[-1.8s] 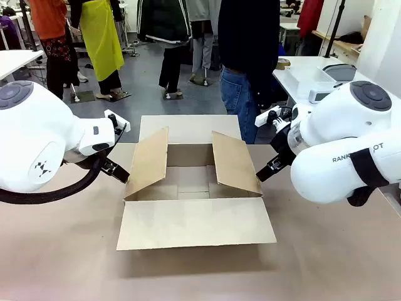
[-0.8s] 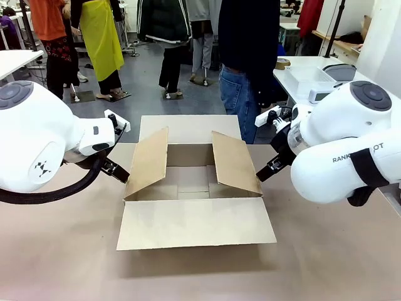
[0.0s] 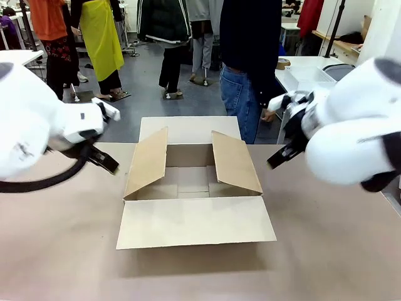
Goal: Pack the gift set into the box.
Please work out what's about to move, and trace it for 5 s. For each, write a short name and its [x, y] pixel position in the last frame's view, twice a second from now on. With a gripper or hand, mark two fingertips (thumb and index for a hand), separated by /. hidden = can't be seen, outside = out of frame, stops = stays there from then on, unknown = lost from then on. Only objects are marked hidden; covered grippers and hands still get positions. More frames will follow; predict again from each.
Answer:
grey zippered pouch: [340, 73] [340, 73] [340, 73] [340, 73] [337, 72] [322, 68] [307, 64] [306, 67] [308, 72] [310, 77] [310, 77]
hand on the left: [261, 119]/[267, 121] [261, 119]/[267, 122] [259, 120]/[265, 122] [254, 120]/[260, 124] [248, 121]/[254, 124] [254, 119]/[260, 122] [261, 118]/[266, 120] stops
hand on the right: outside outside outside [330, 61]/[339, 59] [338, 71]/[350, 67] [325, 64]/[335, 61] [312, 57]/[320, 55] [309, 60]/[316, 58] [309, 66]/[315, 63] [313, 69]/[319, 66] [330, 65]/[338, 62]
robot's left gripper: [117, 174]/[95, 160] [49, 133]/[34, 128] outside outside outside [38, 148]/[54, 160] [40, 146]/[55, 160] [127, 130]/[101, 140] [166, 126]/[133, 135] [164, 129]/[130, 137] [177, 138]/[142, 136]
robot's right gripper: [290, 154]/[268, 168] [343, 122]/[323, 115] outside outside outside [280, 150]/[259, 142] [269, 156]/[244, 151] [261, 159]/[232, 150] [279, 166]/[250, 155] stops

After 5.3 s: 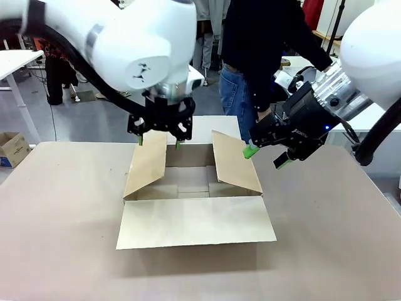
hand on the right: outside [310, 78]/[315, 80] [321, 74]/[328, 74] outside outside outside outside outside outside outside outside
robot's left gripper: [176, 146]/[142, 141] [175, 164]/[144, 159] [160, 154]/[128, 150] [134, 140]/[100, 139] [115, 145]/[82, 152] [107, 150]/[76, 161] [111, 149]/[79, 159] stops
robot's right gripper: [276, 166]/[247, 155] [276, 166]/[247, 155] [276, 166]/[247, 155] [276, 166]/[247, 155] [276, 166]/[247, 155] [276, 166]/[247, 155] [252, 164]/[218, 157] [230, 157]/[196, 157] [236, 152]/[204, 154] [242, 153]/[213, 156] [262, 139]/[231, 143]

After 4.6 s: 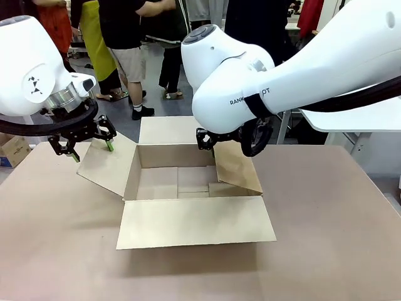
white plastic basket: hidden hidden hidden [304, 74] [284, 80] [263, 89] [253, 92] [226, 88] [195, 130] [190, 170] [190, 177]
grey zippered pouch: hidden hidden hidden [303, 67] [284, 73] [267, 83] [257, 86] [233, 81] [206, 125] [201, 169] [201, 177]
white digital clock: hidden hidden hidden hidden [270, 80] [242, 88] [226, 91] [192, 83] [158, 127] [154, 173] [154, 181]
thin black-capped pen: hidden hidden hidden hidden hidden hidden hidden [211, 96] [182, 138] [176, 182] [176, 190]
black marker: hidden hidden hidden hidden hidden hidden hidden hidden [181, 148] [182, 181] [182, 189]
hand on the left: outside outside outside [291, 70]/[291, 80] [260, 71]/[265, 82] [233, 78]/[234, 89] [219, 80]/[218, 93] [188, 71]/[179, 82] [153, 108]/[143, 118] [147, 153]/[137, 164] [170, 121]/[163, 131]
hand on the right: outside outside outside [284, 59]/[301, 56] [282, 61]/[300, 64] [279, 71]/[291, 77] [279, 76]/[287, 81] [265, 71]/[269, 81] [240, 105]/[250, 124] [223, 148]/[243, 165] [211, 112]/[215, 133]
robot's right gripper: [244, 151]/[215, 155] [268, 137]/[236, 140] [299, 144]/[266, 141] [307, 163]/[276, 155] [304, 159]/[273, 152] stops

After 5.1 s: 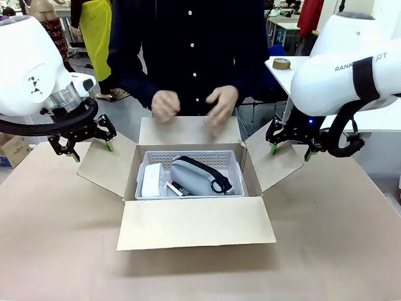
brown cardboard box: [193, 186] [193, 186] [191, 186] [190, 186] [190, 186] [192, 185] [194, 187] [194, 195] [193, 190] [194, 188] [190, 191]
hand on the left: [175, 110]/[169, 121] outside outside outside [108, 120]/[120, 131] [129, 138]/[134, 146] [141, 160]/[142, 170] [106, 175]/[117, 206] [128, 167]/[123, 191] [148, 156]/[127, 171] [172, 142]/[150, 150]
hand on the right: [208, 101]/[209, 123] [243, 139]/[246, 144] outside [246, 137]/[249, 142] [260, 124]/[257, 137] [250, 135]/[252, 146] [235, 149]/[247, 156] [230, 147]/[252, 159] [222, 150]/[238, 157] [221, 157]/[231, 161] [227, 174]/[239, 187]
robot's left gripper: [110, 149]/[78, 159] [111, 143]/[80, 154] [23, 117]/[19, 146] [13, 124]/[17, 154] stops
robot's right gripper: [305, 159]/[274, 152] [304, 156]/[273, 147] [377, 150]/[368, 116] [384, 162]/[380, 126] [387, 158]/[382, 122] stops

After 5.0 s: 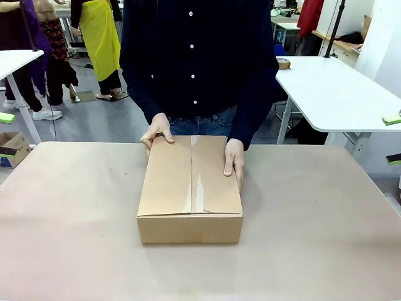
hand on the right: [227, 174]/[239, 187] [221, 157]/[236, 173] [221, 154]/[234, 168] [220, 150]/[233, 163] [220, 146]/[232, 159] stops
robot's left gripper: [12, 122]/[15, 152] [13, 120]/[17, 150] [110, 116]/[119, 127] [123, 122]/[130, 126] [134, 124]/[141, 123] [134, 124]/[141, 123] [142, 130]/[148, 124] [170, 165]/[169, 149] [178, 173]/[177, 152] [176, 183]/[178, 160] [176, 183]/[176, 163]
robot's right gripper: [387, 159]/[383, 122] [385, 158]/[380, 122] [278, 169]/[268, 159] [271, 169]/[265, 169] [210, 157]/[213, 175] [207, 159]/[211, 177] [210, 153]/[211, 172] [209, 156]/[210, 174] [208, 160]/[210, 176] [207, 156]/[207, 171] [205, 160]/[207, 177]

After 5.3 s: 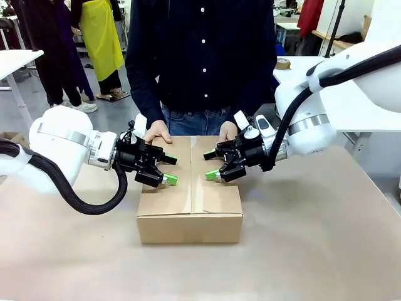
brown tape roll: [281, 64] [281, 64] [281, 64] [286, 61] [291, 58] [274, 41] [225, 61] [209, 73] [209, 86] [201, 104] [198, 112]
hand on the left: [171, 142]/[149, 152] [164, 139]/[147, 143] [214, 138]/[206, 145] [237, 118]/[230, 125] [262, 94]/[255, 101] [266, 39]/[280, 51] [215, 53]/[223, 63] [195, 84]/[199, 93] [196, 125]/[194, 136] [197, 207]/[192, 218] [197, 229]/[189, 240]
hand on the right: [220, 144]/[232, 157] [223, 141]/[232, 143] [237, 124]/[244, 128] [263, 92]/[269, 97] [283, 64]/[290, 72] [280, 47]/[283, 53] [229, 58]/[231, 70] [209, 64]/[217, 78] [206, 76]/[214, 91] [200, 96]/[207, 112] [197, 105]/[206, 120]

